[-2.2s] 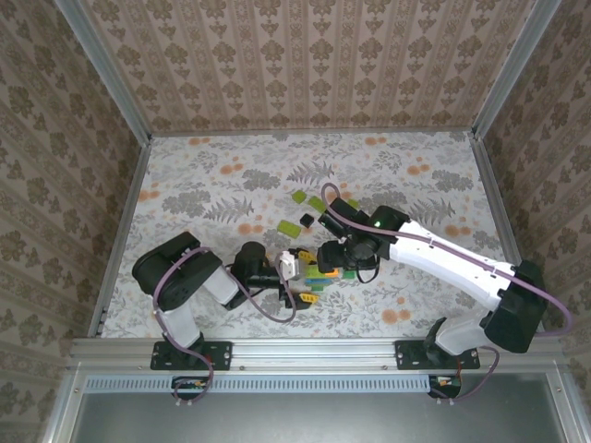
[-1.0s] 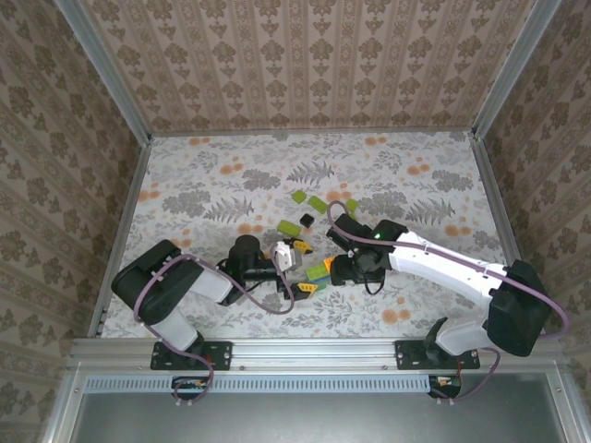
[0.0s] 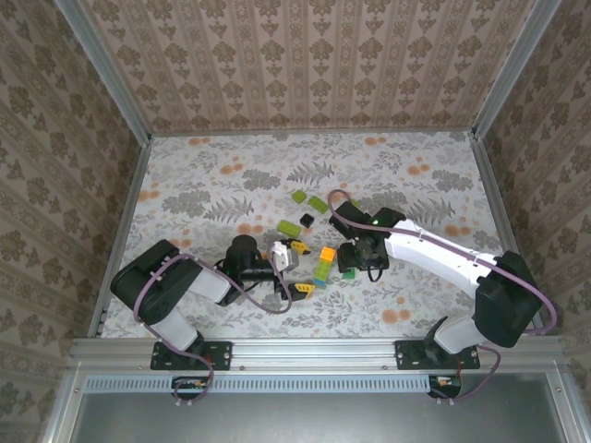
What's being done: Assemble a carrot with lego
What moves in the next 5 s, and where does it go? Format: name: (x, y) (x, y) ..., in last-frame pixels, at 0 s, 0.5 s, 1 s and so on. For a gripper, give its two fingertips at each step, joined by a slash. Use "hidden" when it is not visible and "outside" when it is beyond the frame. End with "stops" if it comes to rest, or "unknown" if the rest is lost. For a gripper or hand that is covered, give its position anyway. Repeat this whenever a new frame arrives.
robot's left gripper: (309, 254)/(314, 286) (307, 254)/(312, 286) (307, 254)/(312, 286) (306, 253)/(311, 285) (310, 248)/(316, 279) (319, 237)/(323, 268) (322, 237)/(324, 269) (326, 249)/(327, 269) (327, 254)/(327, 267) stops
robot's right gripper: (348, 266)/(372, 264) (344, 260)/(368, 257) (339, 249)/(362, 246) (330, 247)/(353, 243) (327, 241)/(349, 236) (340, 223)/(364, 218) (345, 217)/(368, 213) (347, 221)/(369, 216) (347, 222)/(368, 217) (346, 221)/(367, 216) (348, 222)/(361, 219)

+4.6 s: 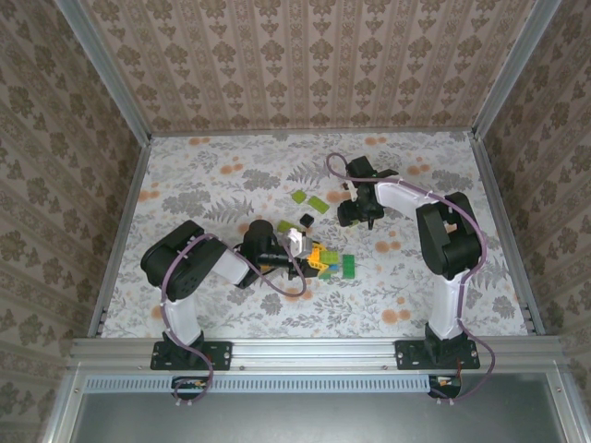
robot's right gripper: (346, 221)/(366, 217) (349, 222)/(360, 220) (355, 219)/(364, 218) (343, 236)/(352, 236) (339, 251)/(349, 251) (335, 255)/(345, 255) stops

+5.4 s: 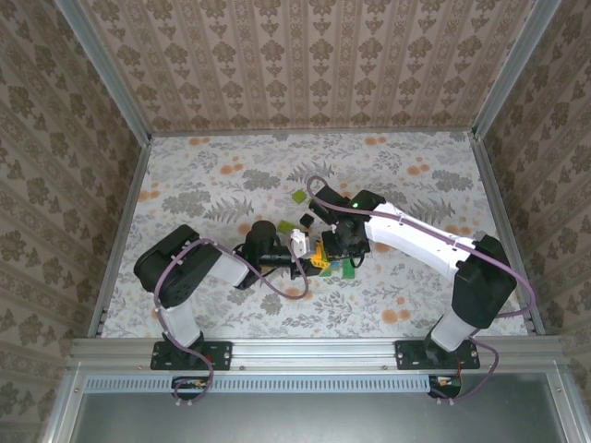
multicolored lego assembly: (326, 259) (326, 259) (326, 259) (326, 258) (327, 258) (317, 249) (292, 217) (238, 187) (234, 176) (228, 183) (228, 187)
small lime square brick: hidden (339, 254) (340, 254) (341, 253) (342, 251) (331, 236) (304, 197) (241, 163) (238, 156) (234, 163) (232, 171)
robot's left gripper: (328, 254)/(329, 264) (328, 254)/(329, 264) (328, 254)/(329, 264) (328, 253)/(329, 263) (329, 253)/(330, 263) (317, 241)/(320, 250) (297, 205)/(302, 212) (234, 180)/(241, 180) (229, 169)/(236, 166) (224, 177)/(230, 173) (224, 182)/(230, 179)
robot's right gripper: (335, 257)/(345, 256) (336, 256)/(346, 256) (336, 256)/(346, 256) (333, 255)/(355, 254) (344, 229)/(369, 230) (355, 239)/(380, 240) (360, 241)/(384, 241) (358, 240)/(381, 239) (350, 242)/(371, 241) stops

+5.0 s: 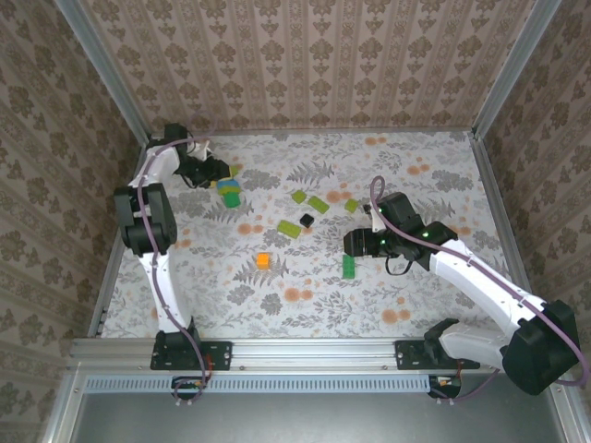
small lime square brick: (232, 171) (234, 176) (240, 178) stops
robot's left gripper: (224, 182)/(230, 179) (225, 188)/(232, 183) (222, 186)/(234, 179) (216, 188)/(230, 182) (200, 176)/(221, 170) (184, 212)/(212, 199) (174, 220)/(202, 204) stops
robot's right gripper: (347, 245)/(368, 244) (347, 246)/(368, 245) (347, 247)/(368, 247) (347, 247)/(368, 247) (339, 249)/(360, 246) (302, 240)/(320, 227) (282, 225)/(297, 209) (284, 231)/(296, 216) (285, 234)/(296, 220) (286, 236)/(297, 223) (290, 232)/(296, 225)

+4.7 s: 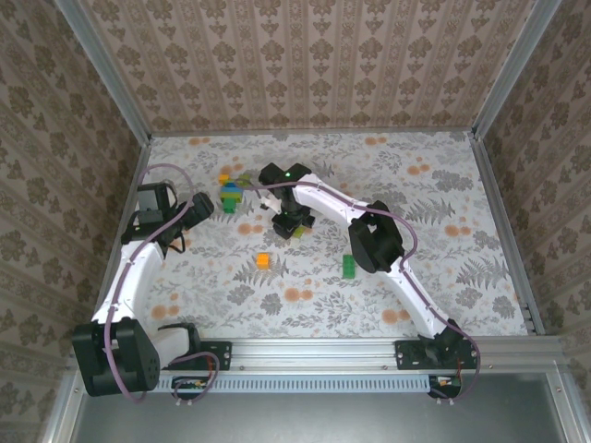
long lime brick: (292, 228) (291, 231) (274, 244) (267, 248) (266, 252) (266, 255) stops
robot's left gripper: (177, 221)/(204, 204) (177, 221)/(204, 204) (157, 230)/(182, 209) stops
robot's right gripper: (288, 234)/(297, 224) (288, 231)/(294, 225) (270, 251)/(273, 243) (265, 252)/(267, 244) (264, 256)/(265, 248) stops

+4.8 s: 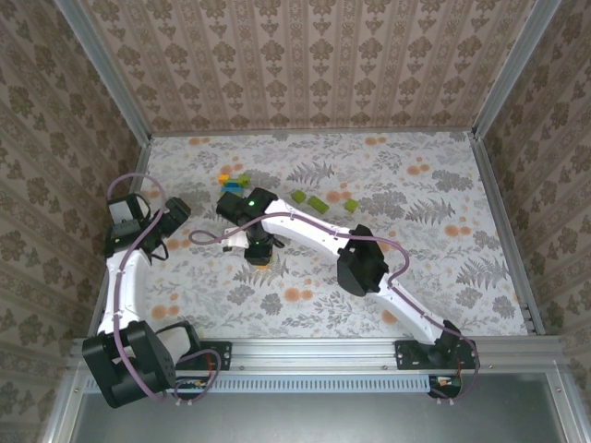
long lime brick: (261, 258) (263, 254) (269, 251) (286, 251) (304, 251) (311, 251) stops
orange square brick: (261, 263) (263, 260) (262, 256) (249, 251) (237, 245) (232, 243) (232, 243) hidden hidden hidden hidden
robot's left gripper: (159, 232)/(182, 210) (160, 232)/(182, 209) (160, 232)/(182, 209) (160, 232)/(182, 209) (160, 232)/(182, 209) (160, 232)/(182, 209) (148, 238)/(170, 213) stops
robot's right gripper: (262, 260)/(263, 251) (263, 258)/(265, 250) (266, 257)/(270, 249) (288, 267)/(294, 260) (297, 256)/(304, 250) (299, 250)/(317, 239) (244, 240)/(262, 224) (237, 246)/(254, 231) (226, 252)/(244, 237) (228, 248)/(236, 241) (264, 264)/(271, 257)

